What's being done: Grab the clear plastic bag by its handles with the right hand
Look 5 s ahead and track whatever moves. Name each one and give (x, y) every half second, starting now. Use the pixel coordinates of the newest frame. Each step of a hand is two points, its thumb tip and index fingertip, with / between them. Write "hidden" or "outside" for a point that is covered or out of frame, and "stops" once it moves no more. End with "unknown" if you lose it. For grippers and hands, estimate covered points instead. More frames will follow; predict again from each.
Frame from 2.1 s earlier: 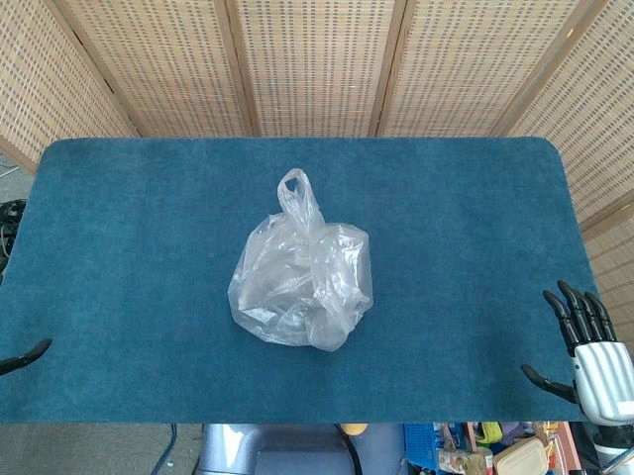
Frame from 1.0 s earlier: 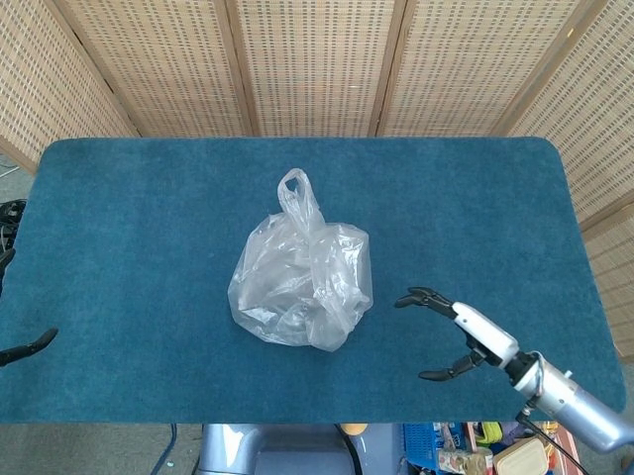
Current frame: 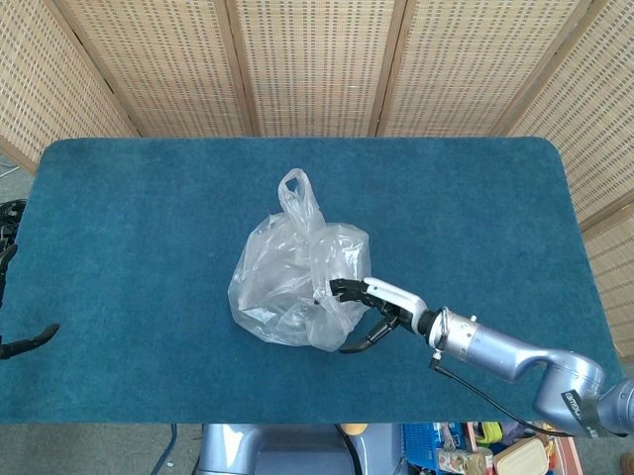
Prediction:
left robot hand: (58, 325)/(16, 245) (56, 324)/(12, 244) (55, 323)/(11, 243) (55, 323)/(11, 243) (55, 323)/(11, 243) (54, 322)/(11, 242) (54, 321)/(12, 241) (65, 314)/(27, 235) (117, 252)/(104, 169) (188, 218)/(208, 153) (260, 199)/(288, 156)
right robot hand: (341, 350)/(315, 302) (319, 342)/(295, 306) (316, 329)/(290, 296) (312, 317)/(289, 282) (306, 310)/(285, 282) (301, 308)/(286, 294) (298, 308)/(293, 305) (306, 306)/(310, 305) (312, 296)/(316, 296) (317, 281)/(321, 280) (324, 270)/(328, 269)

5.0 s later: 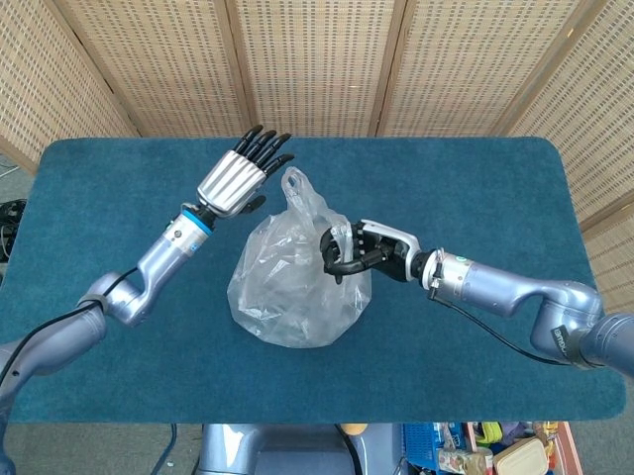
clear plastic bag: (299, 270) (299, 268) (299, 265) (293, 262) (292, 261) (290, 260) (295, 262) (299, 264) stops
left robot hand: (265, 198)/(293, 156) (293, 185)/(301, 172) (274, 180)/(278, 178) (233, 177)/(227, 170) (241, 180)/(220, 101) (256, 184)/(239, 104) (274, 194)/(270, 121) (292, 197)/(297, 124) (311, 196)/(322, 122) (332, 194)/(352, 119) (339, 192)/(362, 116)
right robot hand: (325, 269)/(329, 268) (335, 263)/(340, 262) (338, 261)/(343, 260) (330, 269)/(335, 267) (330, 271)/(334, 268) (329, 243)/(335, 241) (327, 226)/(332, 223) (320, 225)/(321, 220) (311, 227)/(308, 218) (314, 228)/(317, 218) (309, 233)/(311, 219)

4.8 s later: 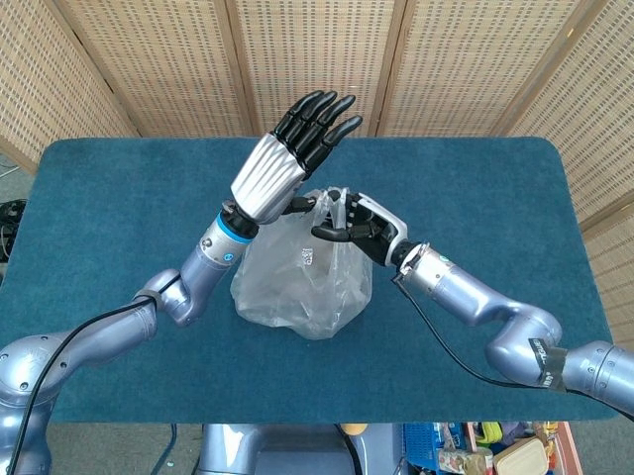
left robot hand: (339, 194)/(362, 119) (340, 190)/(362, 112) (341, 191)/(359, 112) (340, 192)/(359, 114) (337, 191)/(356, 113) (335, 189)/(354, 111) (333, 187)/(350, 107) (317, 197)/(344, 111) (310, 209)/(326, 116) (267, 201)/(271, 102) (186, 184)/(170, 83)
right robot hand: (312, 231)/(318, 220) (305, 237)/(301, 217) (298, 233)/(286, 217) (296, 230)/(281, 218) (293, 231)/(278, 224) (289, 233)/(277, 239) (294, 230)/(293, 261) (300, 231)/(306, 268) (303, 232)/(310, 268) (311, 230)/(320, 265) (321, 227)/(337, 262)

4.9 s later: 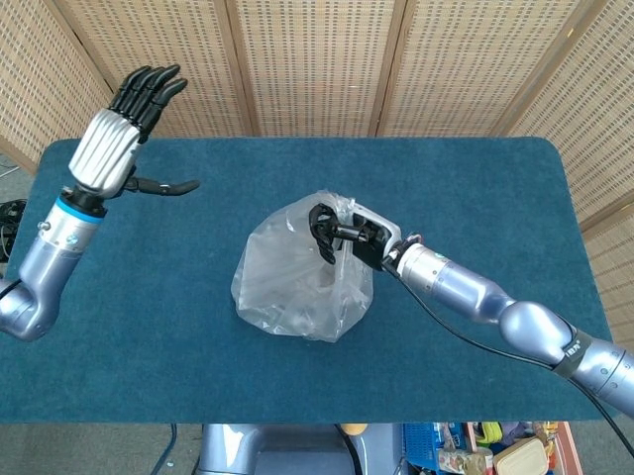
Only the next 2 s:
clear plastic bag: (303, 268) (305, 266) (307, 265) (311, 261) (311, 255)
left robot hand: (199, 183)/(186, 81) (136, 188)/(106, 90) (86, 238)/(46, 151) (54, 278)/(7, 197) (49, 294)/(0, 215)
right robot hand: (319, 227)/(333, 263) (328, 227)/(355, 257) (332, 227)/(367, 252) (332, 219)/(369, 245) (308, 204)/(348, 234)

